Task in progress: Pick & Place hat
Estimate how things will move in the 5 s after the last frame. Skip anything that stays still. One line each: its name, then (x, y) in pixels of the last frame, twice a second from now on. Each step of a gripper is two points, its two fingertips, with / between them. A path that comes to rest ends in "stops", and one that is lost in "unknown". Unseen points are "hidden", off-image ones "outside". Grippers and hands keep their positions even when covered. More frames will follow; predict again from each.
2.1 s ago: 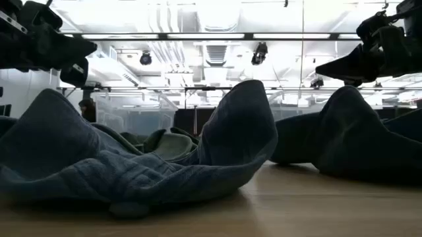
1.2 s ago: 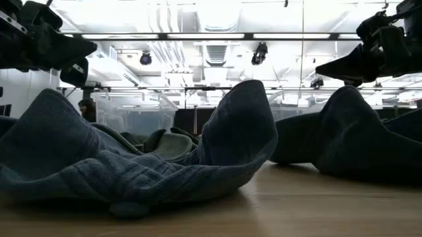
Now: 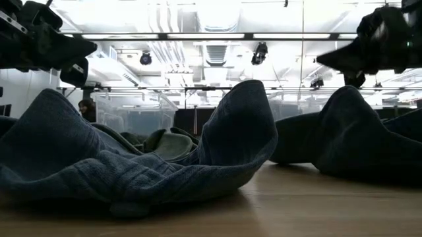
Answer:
clear plastic bin: (304, 119) (317, 107) (327, 103) (327, 103) (327, 103) (327, 103) (328, 102) (332, 109) (329, 120) (302, 120) (302, 120)
robot's right gripper: (316, 63)/(316, 63) (315, 51)/(315, 51) (327, 9)/(327, 10) outside/(325, 17) outside/(330, 1) (337, 37)/(326, 37) (320, 61)/(316, 57) (301, 51)/(301, 51) (297, 102)/(297, 102) (286, 118)/(285, 118) (274, 80)/(276, 80)

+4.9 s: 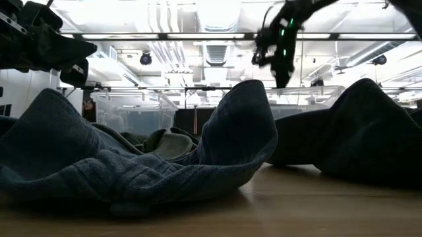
blue denim cap: (369, 136) (369, 136) (369, 136) (369, 136) (369, 136) (369, 136) (369, 137) (367, 140) (350, 93) (311, 43) (282, 29)
blue denim cap: (135, 153) (135, 153) (135, 153) (135, 153) (135, 153) (135, 153) (135, 153) (135, 153) (125, 153) (119, 153) (119, 153)
robot's right gripper: (278, 94)/(279, 92) (278, 3)/(280, 19) outside (354, 31)/(364, 55) (344, 123)/(363, 133) (324, 97)/(339, 104) (345, 135)/(362, 138) (348, 145)/(353, 146) (306, 82)/(306, 82) (295, 20)/(295, 21) (281, 8)/(282, 8)

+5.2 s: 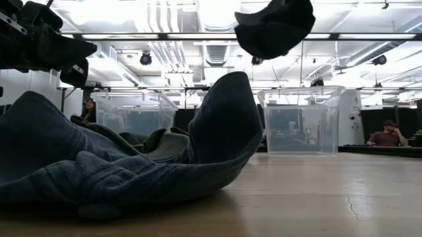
blue denim cap: (276, 28) (298, 64) (298, 88) (299, 105) (299, 126) (299, 131) stops
clear plastic bin: (302, 120) (302, 120) (302, 120) (294, 121) (289, 121) stops
robot's left gripper: (92, 53)/(92, 53) (92, 53)/(92, 53) (92, 53)/(92, 53) (92, 53)/(92, 53) (92, 53)/(92, 53) (92, 53)/(92, 53) (92, 53)/(92, 53) (95, 52)/(95, 52) outside (95, 3)/(95, 3) outside
robot's right gripper: (285, 8)/(285, 8) (301, 47)/(302, 47) (300, 71)/(300, 71) (303, 87)/(304, 87) (300, 91)/(311, 90) (281, 66)/(296, 70) (261, 34)/(273, 45) (237, 5)/(249, 23) outside/(251, 16) outside/(245, 13) outside/(238, 11)

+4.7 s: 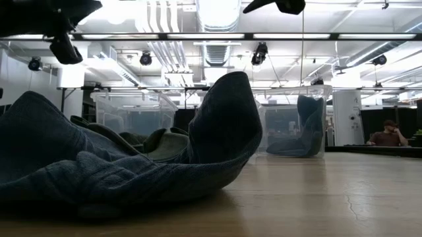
blue denim cap: (119, 153) (119, 153) (119, 153) (119, 153) (119, 153) (118, 153) (119, 161) (146, 135) (183, 73) (200, 29) (210, 14)
robot's left gripper: (104, 7)/(104, 7) outside (127, 13)/outside (103, 51)/(110, 36) (76, 97)/(84, 87) (85, 124)/(94, 117) (98, 135)/(107, 128) (113, 95)/(113, 94) (146, 17)/(146, 16) (147, 2)/(148, 2) outside
robot's right gripper: outside/(243, 13) outside/(233, 13) outside/(240, 8) outside/(241, 5) outside outside outside outside outside outside outside

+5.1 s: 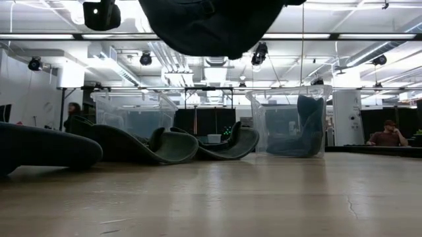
blue denim cap: (211, 14) (208, 12) (226, 27) (250, 47) (274, 66) (289, 92) (290, 113) stops
robot's left gripper: outside outside outside outside outside outside outside outside outside (72, 56)/(75, 47) (16, 102)/(22, 95)
robot's right gripper: outside outside outside (281, 15)/(282, 15) (291, 46)/(292, 46) (291, 77)/(292, 77) (301, 98)/(301, 98) (298, 98)/(306, 99) (283, 69)/(299, 73) (270, 2)/(281, 17) outside

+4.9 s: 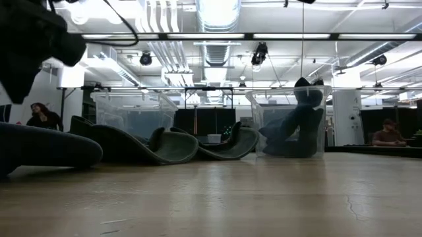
blue denim cap: (17, 147) (15, 143) (16, 146) (20, 148) (49, 62) (122, 13) (155, 5) (159, 6) (167, 7) (181, 9) (200, 7)
robot's left gripper: (24, 95)/(30, 89) (3, 121)/(10, 115) (4, 124)/(11, 117) (24, 122)/(24, 121) (76, 64)/(76, 64) outside outside outside outside outside outside

